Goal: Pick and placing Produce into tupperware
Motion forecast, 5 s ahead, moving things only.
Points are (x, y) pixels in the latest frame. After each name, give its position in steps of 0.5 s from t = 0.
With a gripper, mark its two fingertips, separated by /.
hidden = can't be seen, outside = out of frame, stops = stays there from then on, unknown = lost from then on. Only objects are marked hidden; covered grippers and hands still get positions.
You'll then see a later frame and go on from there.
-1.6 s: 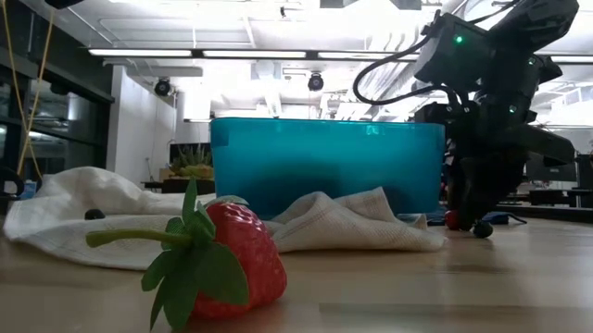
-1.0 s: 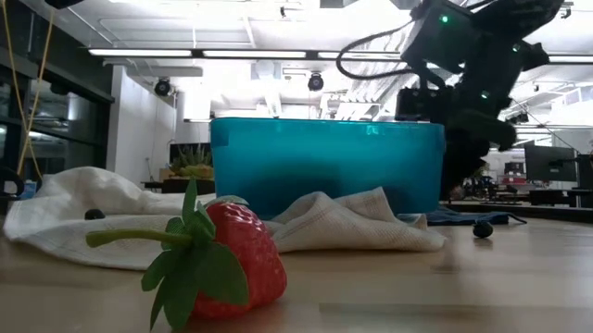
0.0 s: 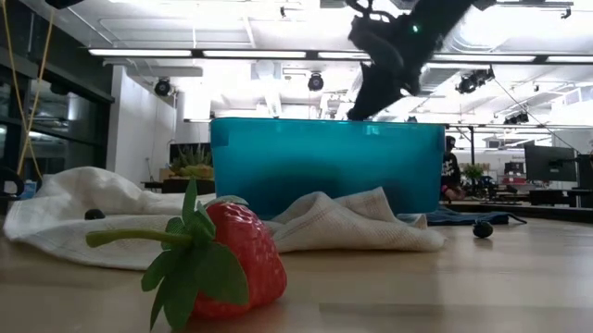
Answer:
small red raspberry: (354, 115) hidden hidden hidden hidden hidden hidden hidden (312, 101) hidden hidden
robot's right gripper: (350, 121)/(353, 121) (346, 53)/(349, 56) outside outside outside outside (322, 0)/(321, 10) (320, 71)/(318, 79) (317, 109)/(316, 113) (316, 116)/(315, 125) (258, 70)/(268, 80)

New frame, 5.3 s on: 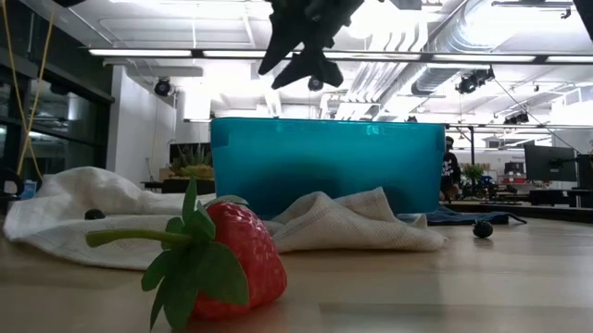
robot's left gripper: outside outside (124, 13)/outside (144, 42)/(144, 30) (154, 72)/(156, 60) (133, 91)/(133, 77) (91, 106)/(77, 94) (96, 110)/(78, 100) (100, 145)/(80, 137) (111, 160)/(91, 154) (110, 176)/(88, 172)
robot's right gripper: (260, 73)/(270, 86) (291, 101)/(302, 112) (317, 129)/(326, 135) (352, 127)/(356, 130) (404, 130)/(409, 136) (430, 113)/(436, 121) (427, 112)/(436, 119) (425, 111)/(435, 117) (426, 106)/(436, 112) (431, 107)/(441, 113) (435, 109)/(445, 114)

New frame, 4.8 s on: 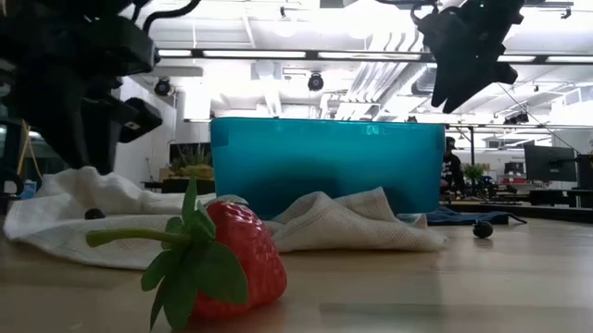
robot's left gripper: (107, 173)/(85, 168) (109, 178)/(87, 173) (111, 177)/(88, 173) (110, 190)/(86, 187) (107, 206)/(82, 205) (108, 207)/(84, 206) (105, 218)/(80, 218) (111, 215)/(86, 215) (107, 223)/(83, 223) (107, 223)/(82, 223) (101, 223)/(88, 223)

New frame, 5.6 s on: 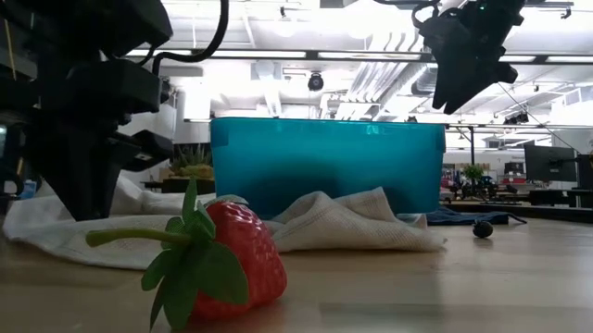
dark blueberry: (95, 215) (117, 199) (138, 184) (162, 167) (183, 151) hidden hidden hidden hidden hidden hidden
robot's left gripper: (100, 222)/(91, 222) (125, 195)/(116, 194) (146, 177)/(138, 177) (166, 176)/(161, 175) (201, 135)/(199, 133) (250, 47)/(248, 43) outside (295, 4)/outside (303, 27)/(300, 21) (300, 54)/(296, 47) (304, 84)/(301, 78)
robot's right gripper: (435, 110)/(444, 114) (435, 110)/(444, 114) (434, 110)/(444, 114) (435, 110)/(444, 114) (435, 110)/(444, 114) (435, 110)/(444, 114) (435, 110)/(444, 114) (435, 109)/(444, 114) (452, 110)/(460, 114) (464, 92)/(473, 97) (467, 90)/(475, 95)

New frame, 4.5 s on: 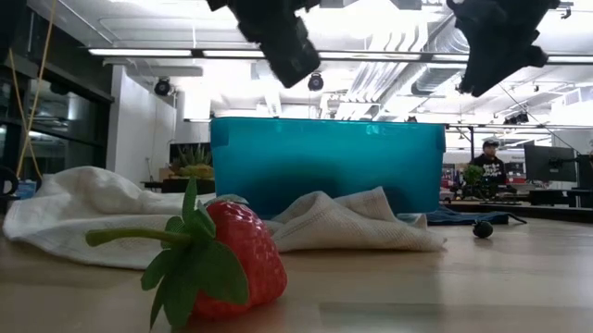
robot's left gripper: (300, 54)/(296, 47) (304, 84)/(301, 78) (297, 111)/(294, 106) (291, 122)/(288, 117) (286, 135)/(282, 130) (288, 137)/(281, 125) (302, 119)/(299, 113) (290, 141)/(294, 136) (292, 143)/(294, 139) (286, 147)/(289, 145) (279, 176)/(281, 174)

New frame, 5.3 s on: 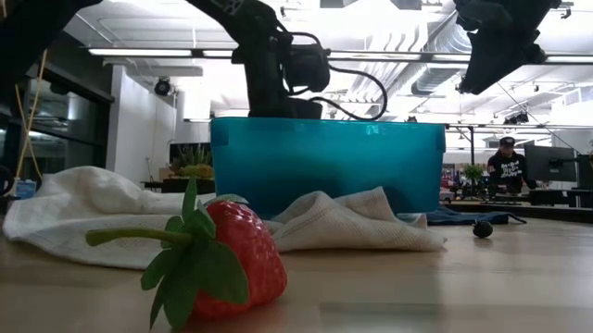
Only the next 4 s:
robot's left gripper: (278, 184)/(279, 183) (286, 183)/(281, 182) (291, 184)/(301, 182) (282, 186)/(300, 182) (277, 197)/(302, 193) (276, 206)/(298, 204) (277, 206)/(295, 204) (278, 210)/(293, 209) (277, 216)/(292, 215)
robot's right gripper: (465, 90)/(473, 94) (465, 90)/(472, 94) (455, 85)/(463, 90) (451, 81)/(458, 87) (443, 73)/(447, 80) (442, 71)/(445, 78) (440, 69)/(443, 76) (437, 67)/(440, 75) (433, 63)/(436, 72)

